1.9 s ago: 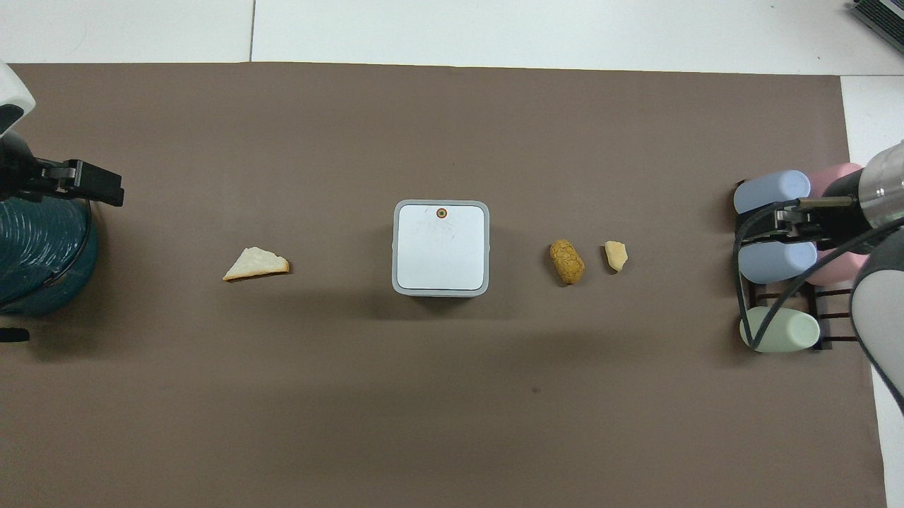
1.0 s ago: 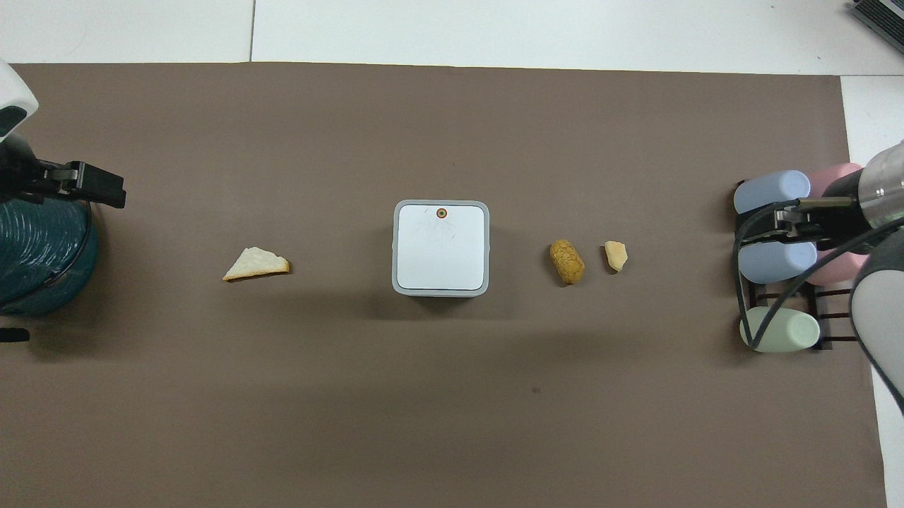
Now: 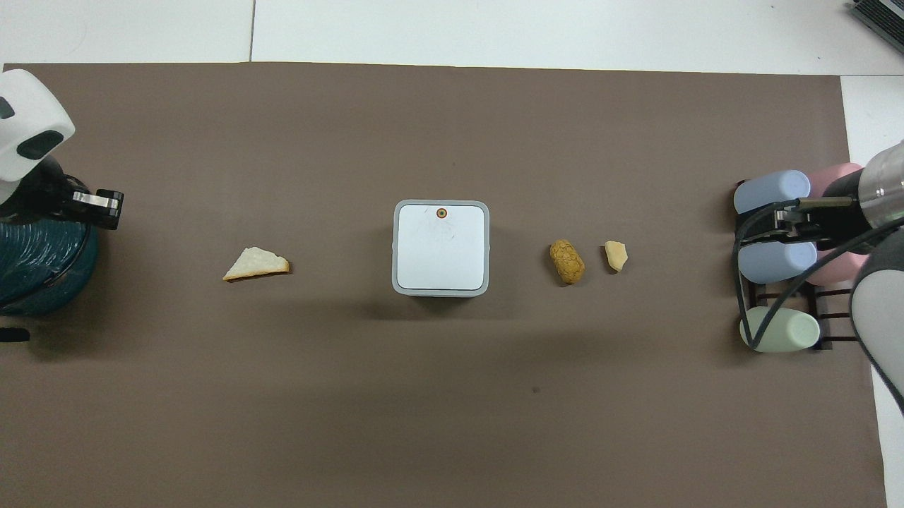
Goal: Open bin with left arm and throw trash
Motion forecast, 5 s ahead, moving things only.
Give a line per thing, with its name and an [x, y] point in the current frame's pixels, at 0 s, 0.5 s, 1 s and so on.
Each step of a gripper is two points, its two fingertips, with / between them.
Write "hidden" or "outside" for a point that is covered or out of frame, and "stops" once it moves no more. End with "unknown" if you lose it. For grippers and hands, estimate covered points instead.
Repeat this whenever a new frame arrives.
robot's left gripper: [111, 219]/[108, 219] [166, 223]/[165, 223] [318, 213]/[317, 213] [408, 204]/[407, 205] [436, 216]/[435, 216] [424, 221]/[423, 222] [312, 191]/[311, 192] [236, 181]/[220, 183] [239, 217]/[184, 215] [235, 245]/[190, 224] [237, 273]/[204, 241]
robot's right gripper: [819, 240]/[742, 238] [819, 240]/[742, 238] [819, 241]/[742, 238] [818, 241]/[741, 238] [818, 241]/[741, 238] [818, 241]/[741, 238] [817, 238]/[740, 235] [779, 234]/[709, 233] [722, 249]/[662, 250] [663, 249]/[613, 252] [644, 254]/[608, 256]

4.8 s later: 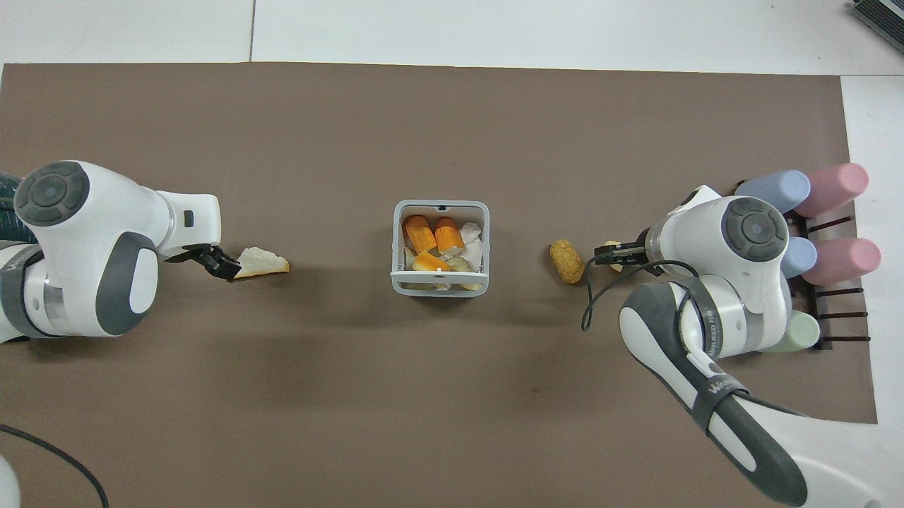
triangular bread slice: [257, 264] [257, 264] [259, 265] [258, 266] [235, 250] [213, 226] [303, 211] [379, 215] [441, 225] [425, 237] [423, 237]
golden fried nugget: [566, 261] [566, 261] [566, 261] hidden hidden hidden [566, 261] [565, 257] [563, 252] [559, 230] [511, 222]
small pale food scrap: [616, 255] [618, 240] [572, 226] [493, 226] [468, 235] [468, 233] [469, 232] [469, 231] [469, 231] [469, 231] hidden
robot's left gripper: [233, 264]/[196, 234] [248, 285]/[220, 253] [254, 284]/[234, 262] [247, 276]/[239, 268] [218, 257]/[214, 253] [191, 227]/[185, 223] [290, 227]/[282, 226] [387, 222]/[379, 223] [434, 246]/[423, 248] [449, 241]/[403, 250] [368, 215]/[318, 228]
robot's right gripper: [654, 253]/[606, 257] [630, 255]/[618, 256] [592, 225]/[587, 226] [484, 240]/[479, 240] [483, 251]/[457, 250] [502, 247]/[451, 245] [586, 232]/[536, 239] [587, 255]/[552, 270] [579, 254]/[561, 262] [568, 233]/[548, 239] [517, 227]/[494, 228]

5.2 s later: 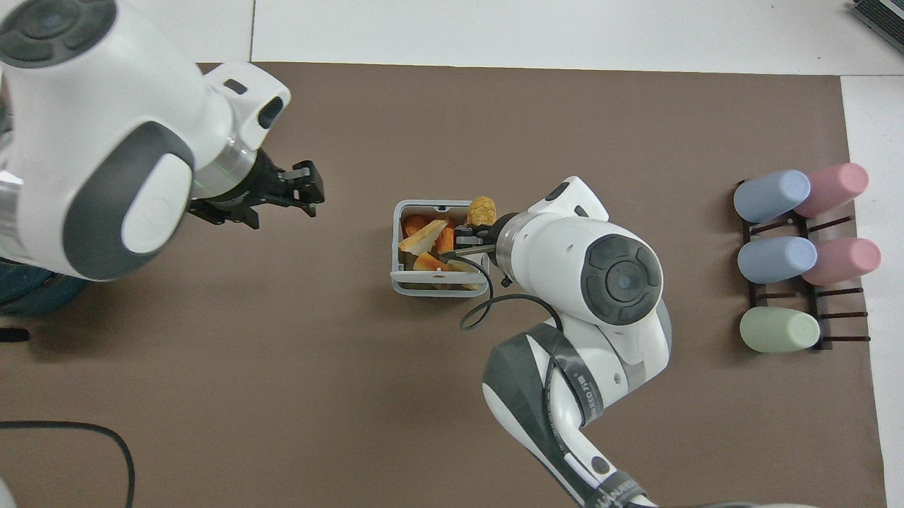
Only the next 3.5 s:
golden fried nugget: [482, 217] [456, 243] stops
robot's left gripper: [303, 207]/[251, 218] [136, 212]/[79, 215] [84, 227]/[6, 226] [101, 211]/[22, 209] stops
robot's right gripper: [493, 232]/[469, 233] [482, 251]/[436, 250] [550, 229]/[492, 222] [716, 227]/[649, 220] [785, 234]/[708, 229] [796, 244]/[719, 243] stops

